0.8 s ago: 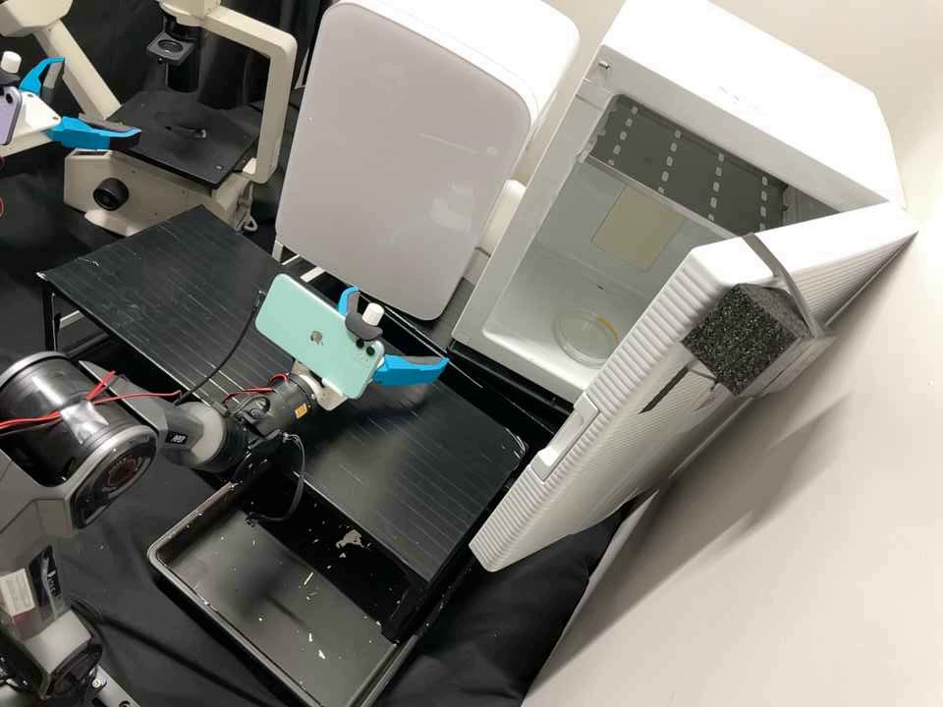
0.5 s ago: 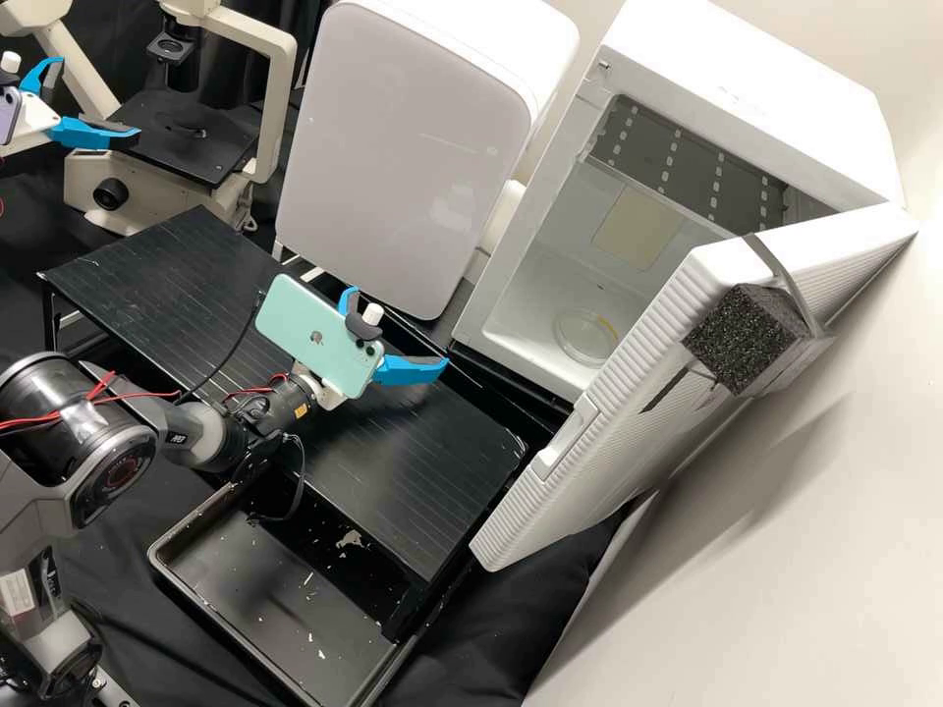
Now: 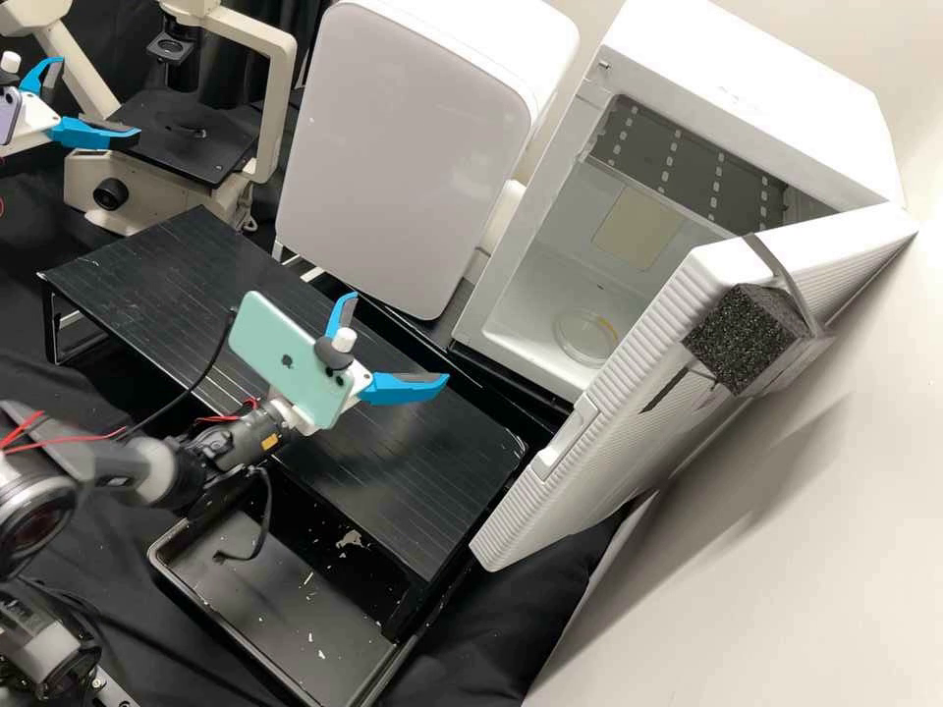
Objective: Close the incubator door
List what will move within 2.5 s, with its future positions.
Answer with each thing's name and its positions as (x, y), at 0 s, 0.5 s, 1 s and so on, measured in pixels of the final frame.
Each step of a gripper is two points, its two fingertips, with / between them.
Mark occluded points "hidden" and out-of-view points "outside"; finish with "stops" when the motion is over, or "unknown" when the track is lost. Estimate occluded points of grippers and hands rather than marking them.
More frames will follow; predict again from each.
white ribbed incubator door: (688, 380) (688, 380) (688, 380) (688, 380) (691, 380) (666, 327)
robot's right gripper: (445, 382)/(350, 295) (460, 498)/(410, 361) (505, 587)/(482, 443) (533, 600)/(509, 454) (538, 551)/(492, 404) (486, 434)/(400, 304)

